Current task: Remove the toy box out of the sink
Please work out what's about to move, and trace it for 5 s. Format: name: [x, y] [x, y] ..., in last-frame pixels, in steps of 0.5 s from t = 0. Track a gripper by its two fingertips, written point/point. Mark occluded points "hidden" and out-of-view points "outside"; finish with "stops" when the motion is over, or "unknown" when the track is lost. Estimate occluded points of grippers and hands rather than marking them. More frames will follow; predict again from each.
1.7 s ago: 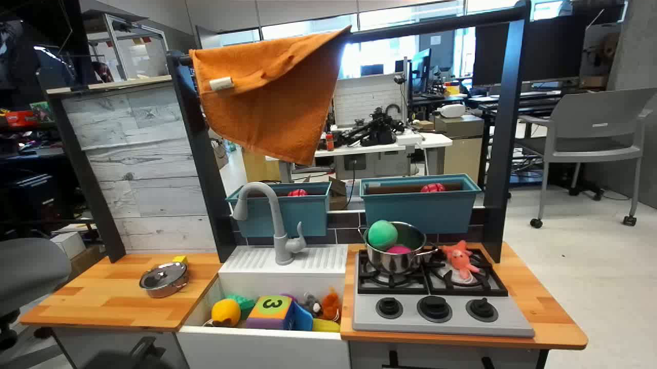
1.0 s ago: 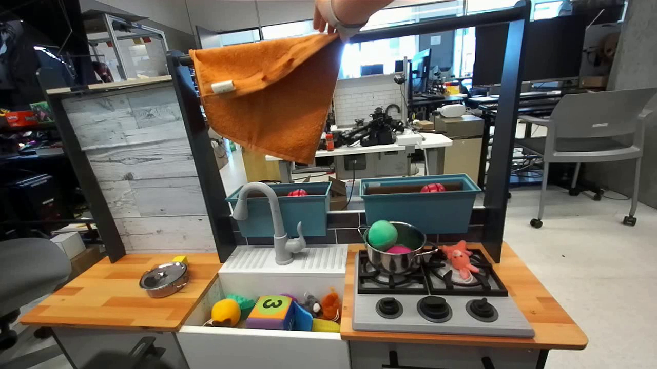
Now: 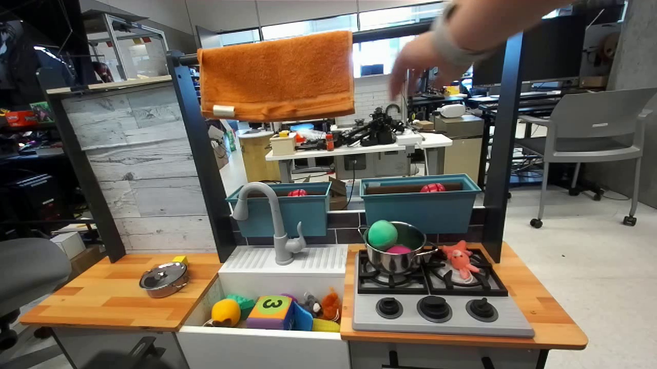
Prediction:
gripper: outside outside outside outside outside outside outside outside [63, 185]/[6, 191] [178, 217]/[148, 209] [270, 223]/[254, 212]

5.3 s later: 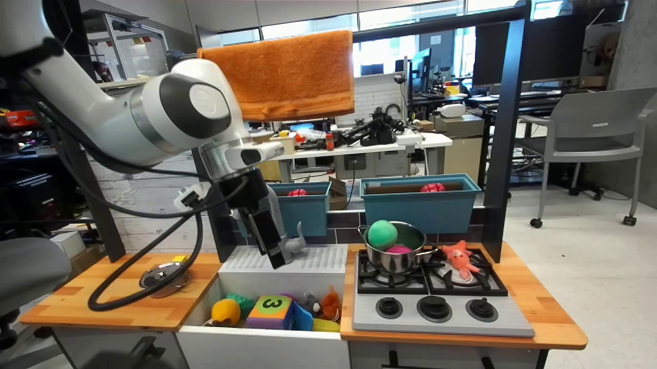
colorful soft toy cube: [275, 317] [275, 317] [267, 317] [259, 315] [251, 313] [254, 312] [264, 313] [265, 315] [268, 315] [266, 315] [260, 311]
gripper: [280, 264]/[268, 253] [299, 309]/[287, 298] [301, 328]/[287, 320] [272, 314]/[254, 311] [230, 310]/[205, 307] [253, 312]/[227, 307] [279, 303]/[253, 298] [281, 304]/[257, 300] [276, 303]/[266, 301] [269, 306]/[266, 305] [230, 303]/[229, 303]

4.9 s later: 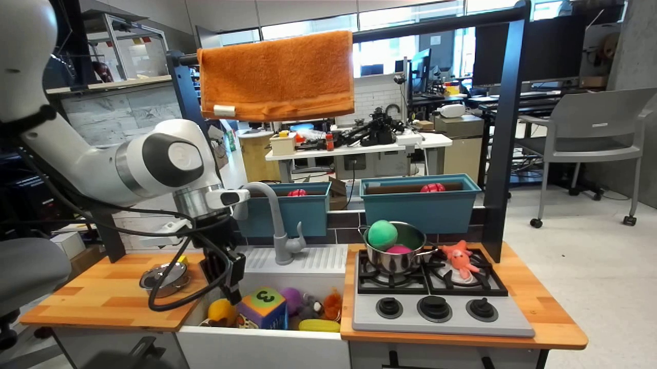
colorful soft toy cube: [262, 311] [257, 311] [257, 311] [257, 312] [257, 312] [260, 311] [262, 310] [255, 308] [236, 301] [207, 288] [139, 269]
gripper: [237, 303]/[236, 303] [222, 299]/[220, 299] [244, 287]/[226, 286] [259, 296]/[232, 296] [261, 293]/[236, 294] [275, 301]/[250, 301] [277, 303]/[263, 302] [269, 302]/[263, 301] [245, 288]/[238, 287] [223, 274]/[214, 274] [152, 255]/[140, 255]

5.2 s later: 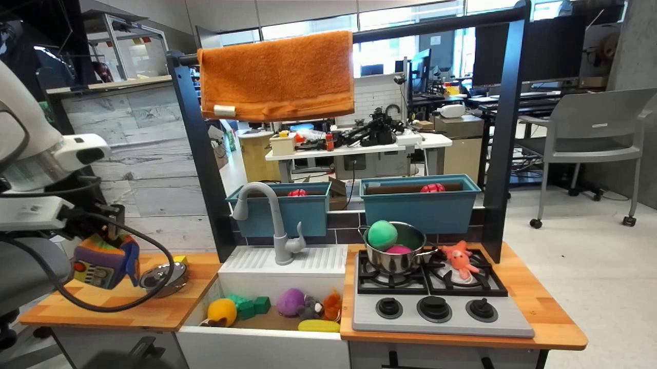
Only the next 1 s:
colorful soft toy cube: [105, 261] [91, 222] [116, 209]
gripper: [118, 246]/[104, 247] [93, 208]/[78, 212] [122, 193]/[106, 198]

